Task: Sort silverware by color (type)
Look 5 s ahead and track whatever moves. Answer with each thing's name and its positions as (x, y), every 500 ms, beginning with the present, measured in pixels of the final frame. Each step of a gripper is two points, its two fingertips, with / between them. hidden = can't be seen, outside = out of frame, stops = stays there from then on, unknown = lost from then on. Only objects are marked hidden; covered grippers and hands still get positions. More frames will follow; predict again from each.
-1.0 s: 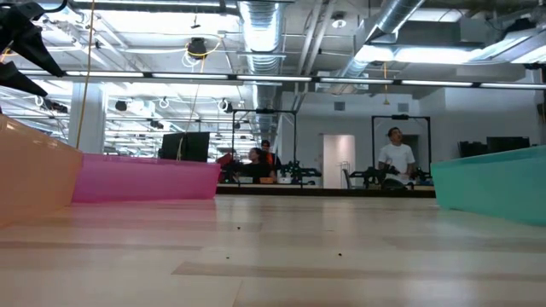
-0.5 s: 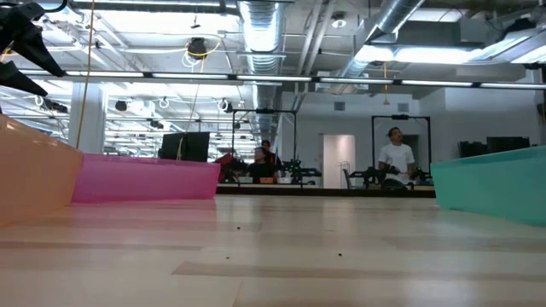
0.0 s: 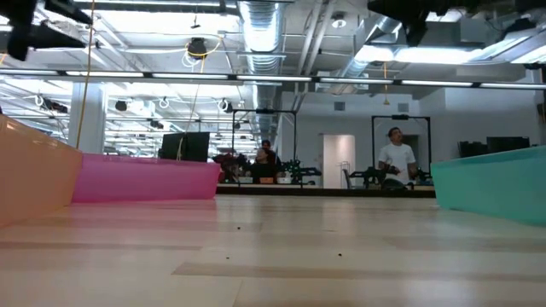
robot's left gripper: (87, 46)/(95, 26) (139, 46)/(135, 21) (146, 66)/(140, 43) (126, 54)/(98, 25) (113, 32)/outside (111, 22)/outside (118, 32)/(80, 0) (114, 27)/outside (132, 66)/(106, 38) stops
robot's right gripper: outside/(364, 6) (377, 4)/(371, 24) (403, 22)/(393, 42) (406, 56)/(398, 74) (407, 20)/(398, 41) outside/(430, 12) (423, 75)/(421, 87) (433, 76)/(425, 88) stops

